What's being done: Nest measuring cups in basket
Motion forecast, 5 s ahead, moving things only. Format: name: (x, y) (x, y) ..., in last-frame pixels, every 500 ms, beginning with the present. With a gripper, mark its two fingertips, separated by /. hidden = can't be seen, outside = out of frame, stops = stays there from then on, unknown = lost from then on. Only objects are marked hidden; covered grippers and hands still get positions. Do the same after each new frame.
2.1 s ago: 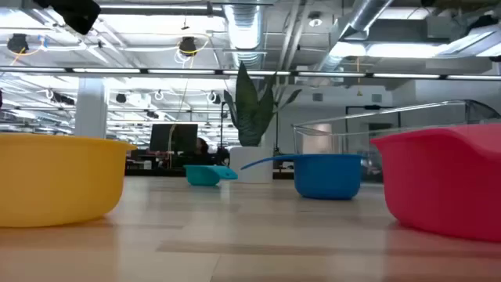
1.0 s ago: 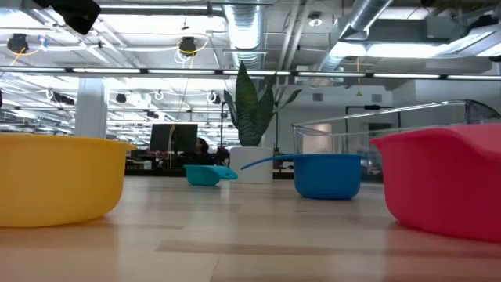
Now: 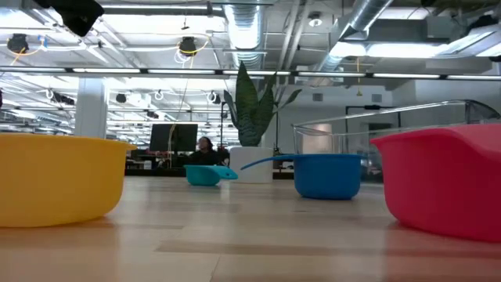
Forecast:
robot's left gripper: (105, 14)/(105, 14) outside outside outside outside (122, 54)/(121, 54) (150, 7)/(150, 7) outside outside outside (488, 11)/(488, 11)
robot's right gripper: outside outside outside outside (372, 11)/(368, 21) (366, 66)/(364, 74) (358, 73)/(357, 80) (352, 75)/(352, 82) stops

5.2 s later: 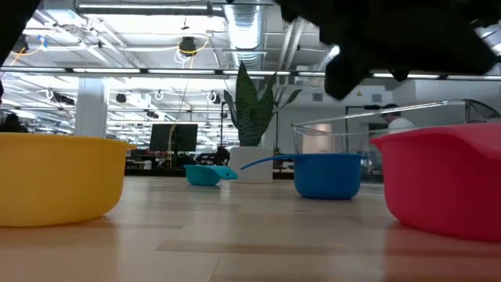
red measuring cup: (450, 182) (450, 182) (426, 170) (357, 167) (282, 172) (259, 172) stops
robot's left gripper: (497, 73)/(497, 73) (436, 130)/(436, 130) (379, 167)/(379, 167) (313, 170)/(313, 170) (237, 169)/(237, 169) (265, 86)/(265, 86) (262, 87)/(262, 87) (258, 91)/(254, 78) (254, 95)/(238, 85) (221, 146)/(200, 147) (245, 158)/(224, 160)
robot's right gripper: (353, 75)/(353, 82) (353, 76)/(353, 82) (353, 76)/(353, 82) (354, 77)/(354, 83) (357, 82)/(357, 88) (359, 86)/(359, 92) stops

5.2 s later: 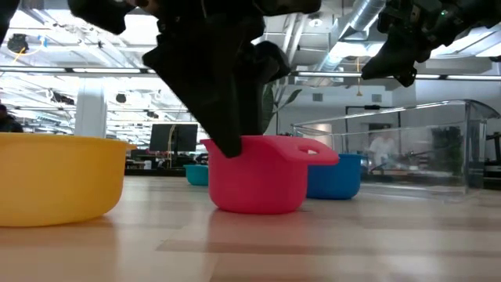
red measuring cup: (261, 172) (264, 172) (266, 172) (278, 143) (327, 47) (360, 52) (359, 66) (359, 72) (355, 73) (364, 62) (370, 53)
robot's left gripper: (256, 154)/(238, 155) (262, 164)/(248, 167) (261, 174)/(253, 176) (281, 132)/(281, 132) (331, 48)/(331, 48) (368, 52)/(368, 52) (367, 70)/(367, 70) (367, 71)/(367, 71) (361, 73)/(361, 73) (371, 63)/(371, 63) (380, 53)/(380, 53)
robot's right gripper: (360, 87)/(360, 93) (360, 87)/(360, 93) (360, 87)/(360, 93) (359, 86)/(359, 92) (347, 18)/(348, 25) outside outside (394, 9)/(392, 19) (415, 16)/(415, 29) (416, 26)/(417, 39) (407, 30)/(408, 43)

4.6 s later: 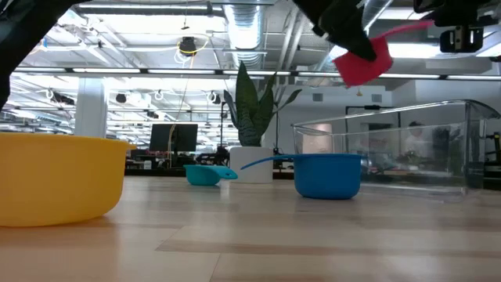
red measuring cup: (366, 60) (370, 53) (369, 51) (366, 47) (363, 41) (361, 41) (363, 46) (379, 70) (369, 78) (364, 82) (358, 102)
robot's left gripper: (377, 56)/(377, 56) (381, 51)/(381, 51) (378, 51)/(378, 51) (377, 52)/(378, 52) (368, 32)/(368, 32) (368, 28)/(369, 28) (351, 25)/(355, 28) (303, 36)/(306, 39) (280, 47)/(284, 49) (256, 53)/(260, 56) (257, 54)/(260, 57)
robot's right gripper: (416, 28)/(417, 41) (403, 25)/(404, 38) (400, 37)/(400, 41) (397, 31)/(397, 32) (392, 24)/(392, 24) (394, 27)/(394, 27) (391, 31)/(391, 31) (405, 75)/(405, 75) (382, 93)/(382, 93) (390, 102)/(390, 102) (385, 133)/(385, 133)

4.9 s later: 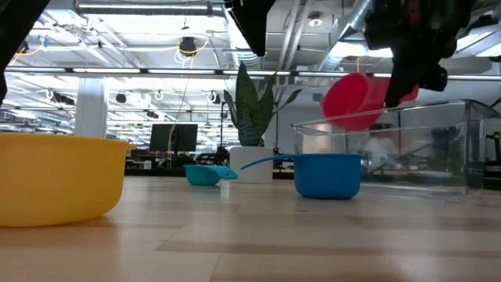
red measuring cup: (359, 99) (353, 112) (356, 123) (360, 136) (365, 147) (363, 148) (368, 155) (373, 163) (388, 168) stops
clear plastic basket: (394, 149) (394, 149) (394, 149) (392, 148) (391, 148) (390, 148) (391, 148) (399, 143) (412, 146) stops
robot's left gripper: (256, 53)/(260, 56) (257, 54)/(261, 56) (260, 53)/(264, 56) (265, 52)/(270, 55) (266, 52)/(270, 55) (269, 51)/(273, 54) (275, 49)/(280, 52) (275, 49)/(280, 52) (275, 49)/(280, 52) (271, 51)/(274, 54) (243, 64)/(241, 62)
robot's right gripper: (383, 125)/(383, 125) (382, 133)/(382, 133) (389, 132)/(389, 132) (393, 137)/(393, 137) (402, 148)/(402, 148) (400, 144)/(400, 148) (400, 136)/(402, 153) (410, 131)/(413, 158) (408, 96)/(414, 124) outside/(391, 3) outside

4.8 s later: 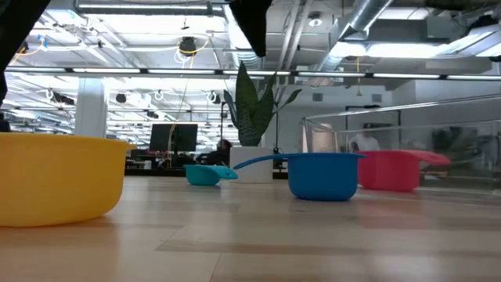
blue measuring cup: (319, 175) (319, 175) (319, 175) (319, 175) (319, 175) (319, 175) (319, 175) (319, 175) (319, 175) (312, 175) (302, 175)
robot's left gripper: (260, 56)/(261, 57) (222, 75)/(215, 72) (162, 47)/(158, 43) (172, 45)/(169, 38) (208, 33)/(209, 24) (256, 47)/(261, 24) (318, 61)/(328, 48) (343, 119)/(340, 125) (317, 157)/(310, 167) (317, 170)/(310, 179) (299, 196)/(296, 199)
robot's right gripper: outside outside outside outside outside (455, 9)/(457, 33) (455, 2)/(456, 24) (460, 8)/(461, 29) (467, 10)/(468, 32) stops

